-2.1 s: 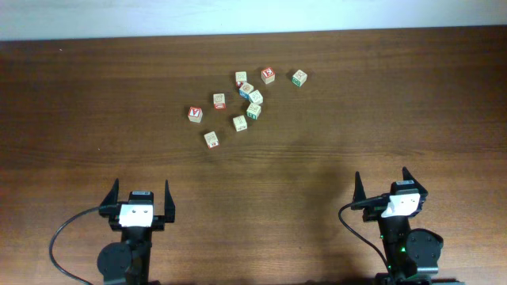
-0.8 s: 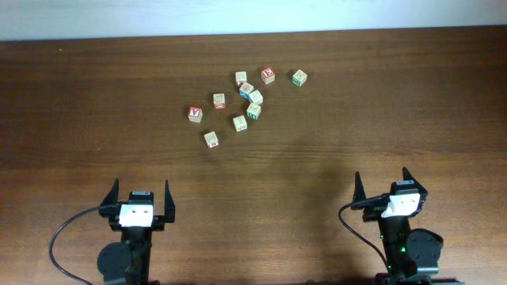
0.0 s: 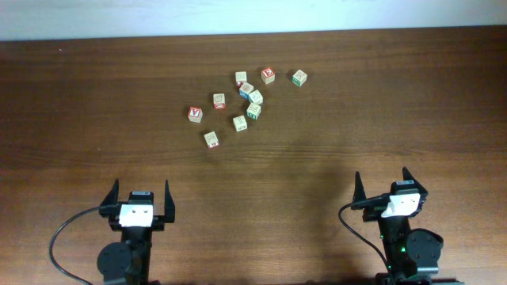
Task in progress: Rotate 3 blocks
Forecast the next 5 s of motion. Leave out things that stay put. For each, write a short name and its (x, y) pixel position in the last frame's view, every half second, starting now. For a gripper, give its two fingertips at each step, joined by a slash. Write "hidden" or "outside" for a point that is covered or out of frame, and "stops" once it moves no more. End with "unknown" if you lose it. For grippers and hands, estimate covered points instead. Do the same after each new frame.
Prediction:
green-lettered wooden block: (253, 111) (253, 111) (253, 111) (253, 111) (253, 111) hidden hidden (277, 131) (283, 168) (284, 174) (284, 174)
robot's left gripper: (120, 180)/(165, 182) (129, 165)/(175, 175) (119, 102)/(166, 116) (133, 91)/(171, 96) stops
robot's right gripper: (358, 175)/(400, 170) (352, 174)/(396, 157) (351, 138)/(391, 119) (284, 107)/(312, 98) (246, 89)/(274, 90) (242, 103)/(263, 106) (247, 107)/(258, 109) (269, 124)/(277, 123) (277, 171)/(289, 170) (235, 111)/(259, 106) (228, 124)/(244, 116)

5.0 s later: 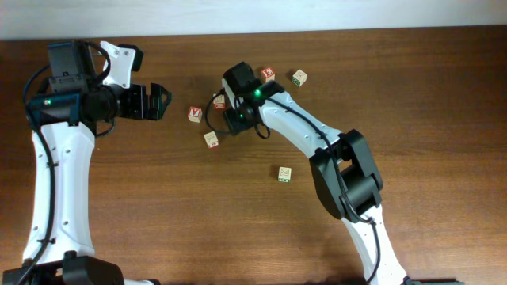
pale wooden block: hidden hidden (267, 150) (269, 173) (269, 177) (269, 177) (269, 177) (269, 177) (270, 177) hidden hidden
pale wooden picture block: hidden hidden hidden (256, 97) hidden hidden (250, 106) (249, 160) (253, 182) hidden hidden
robot's right gripper: (228, 124)/(245, 115) (238, 122)/(244, 120) (262, 148)/(269, 147) (260, 172)/(271, 171) (231, 100)/(254, 91) (245, 97)/(261, 87) (249, 95)/(255, 92) (247, 177)/(254, 175) (247, 185)/(261, 181) (228, 193)/(234, 190) (249, 177)/(255, 176)

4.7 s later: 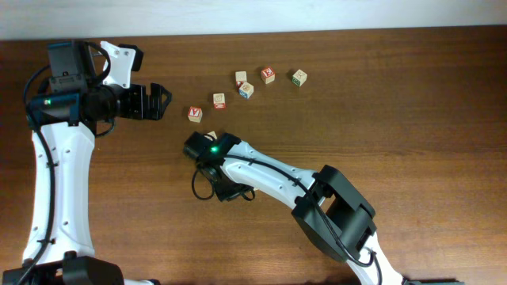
green-lettered wooden block: hidden hidden (298, 177) (295, 176) (286, 175) (277, 174) stops
pale wooden block: hidden hidden (286, 175) (283, 175) (274, 175) (265, 175) stops
pale wooden picture block: hidden hidden (274, 175) (272, 175) (262, 175) (253, 175) stops
robot's left gripper: (133, 91)/(171, 96) (133, 91)/(171, 96) (133, 91)/(171, 96) (133, 91)/(171, 96) (144, 96)/(181, 100) (168, 114)/(198, 111) (236, 170)/(236, 170) (244, 174)/(244, 174) stops
robot's right gripper: (236, 192)/(243, 189) (255, 171)/(260, 170) (311, 142)/(319, 143) (310, 174)/(315, 175) (292, 172)/(296, 172) (284, 174)/(288, 174) (298, 168)/(306, 169) (293, 169)/(301, 170) (293, 173)/(301, 174) (289, 174)/(290, 174) (284, 175)/(284, 175)

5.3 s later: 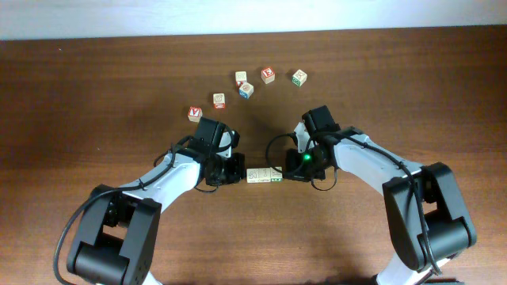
green-lettered wooden block: (276, 174) (273, 176) (266, 172) (260, 168) (257, 167) hidden hidden (246, 163) stops
pale wooden block: (264, 175) (261, 176) (255, 173) (250, 170) (248, 169) hidden hidden (247, 167) stops
pale wooden picture block: (252, 175) (249, 175) (244, 174) (241, 173) (239, 173) hidden hidden (249, 170) stops
robot's left gripper: (247, 174)/(247, 174) (244, 173)/(244, 173) (239, 171)/(239, 171) (235, 173)/(235, 173) (234, 173)/(234, 173) (239, 173)/(239, 173) (244, 175)/(244, 175) (223, 167)/(223, 167) (145, 137)/(182, 126) stops
robot's right gripper: (283, 175)/(283, 175) (279, 177)/(279, 177) (272, 176)/(272, 176) (266, 169)/(266, 169) (264, 168)/(264, 168) (243, 168)/(243, 168) (245, 175)/(245, 175) (258, 156)/(270, 153) (326, 169)/(367, 157) (363, 158)/(412, 145) (351, 177)/(392, 165)

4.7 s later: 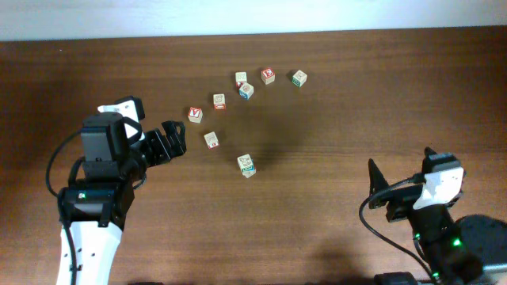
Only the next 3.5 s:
robot's left gripper: (144, 137)/(182, 125) (144, 137)/(182, 125) (144, 138)/(182, 127) (116, 163)/(162, 162) (127, 178)/(172, 181) stops
robot's right gripper: (371, 169)/(421, 157) (347, 179)/(388, 168) stops

